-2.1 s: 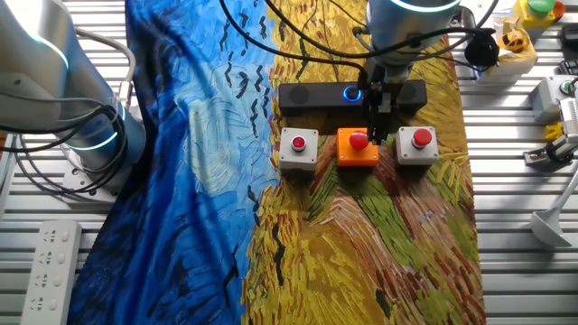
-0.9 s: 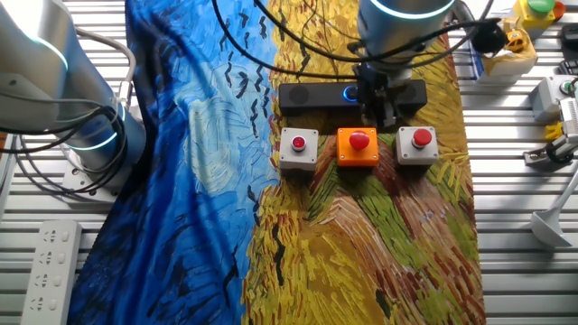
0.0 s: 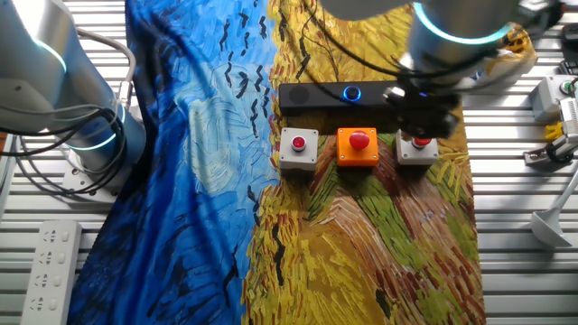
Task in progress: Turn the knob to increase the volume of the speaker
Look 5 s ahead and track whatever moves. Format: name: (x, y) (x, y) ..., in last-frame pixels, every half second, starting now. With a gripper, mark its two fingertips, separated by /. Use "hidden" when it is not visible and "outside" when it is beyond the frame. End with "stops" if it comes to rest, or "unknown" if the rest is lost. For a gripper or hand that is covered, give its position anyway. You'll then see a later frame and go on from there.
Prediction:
gripper: (410, 139)/(410, 139) (416, 143)/(416, 143) (416, 143)/(416, 143) (404, 111)/(409, 112) (381, 101)/(396, 104) (379, 101)/(400, 103) (368, 94)/(388, 95) (352, 82)/(371, 84) (351, 81)/(370, 83) (353, 82)/(372, 83) (348, 87)/(375, 87)

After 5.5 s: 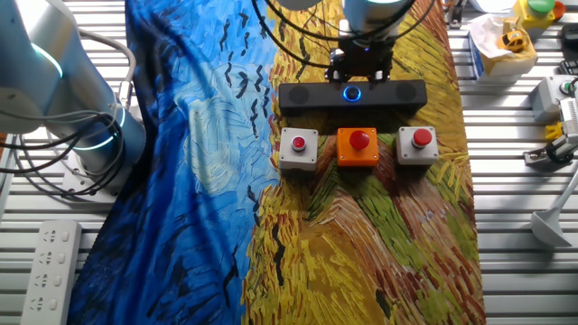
gripper: (340, 88)/(367, 89) (340, 88)/(367, 89) (340, 88)/(367, 90) (338, 93)/(364, 93) (336, 94)/(362, 94) (342, 94)/(358, 94) (345, 94)/(356, 95) (346, 92)/(357, 96) (348, 91)/(356, 98) (350, 90)/(355, 99) (353, 90)/(354, 99)

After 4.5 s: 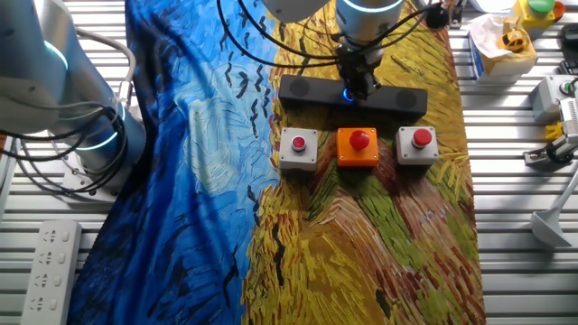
gripper: (350, 90)/(355, 99) (353, 90)/(354, 99) (357, 89)/(356, 99) (355, 83)/(357, 99) (352, 82)/(359, 96) (348, 84)/(363, 93) stops

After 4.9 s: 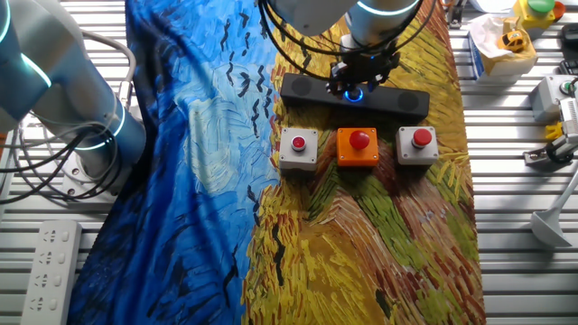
gray box with red button: (416, 145) (416, 145) (416, 145) (416, 145) (416, 145) (416, 145) (416, 145) (416, 145) (417, 149) (417, 158) (417, 161)
gripper: (344, 97)/(364, 92) (344, 97)/(364, 92) (344, 97)/(365, 92) (346, 94)/(369, 90) (348, 94)/(365, 92) (347, 96)/(364, 93) (349, 96)/(363, 94) (350, 95)/(361, 95) (351, 93)/(361, 96) (353, 91)/(360, 98) (356, 91)/(359, 99)

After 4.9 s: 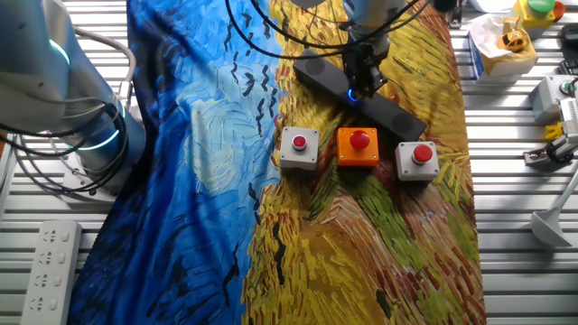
gripper: (354, 91)/(359, 99) (357, 91)/(359, 100) (360, 88)/(359, 101) (360, 81)/(358, 104) (357, 81)/(361, 103) (353, 86)/(365, 99) (350, 89)/(367, 95) (350, 93)/(368, 92) stops

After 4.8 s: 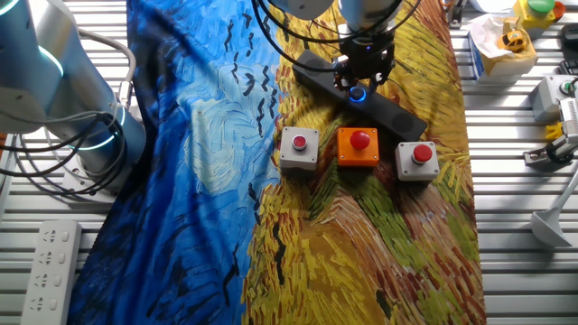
gripper: (350, 95)/(368, 93) (350, 96)/(367, 93) (350, 97)/(367, 94) (352, 96)/(364, 95) (353, 94)/(364, 96) (354, 93)/(363, 97) (356, 91)/(361, 98) (358, 90)/(360, 99) (358, 89)/(358, 98) (359, 90)/(359, 100) (355, 81)/(364, 107)

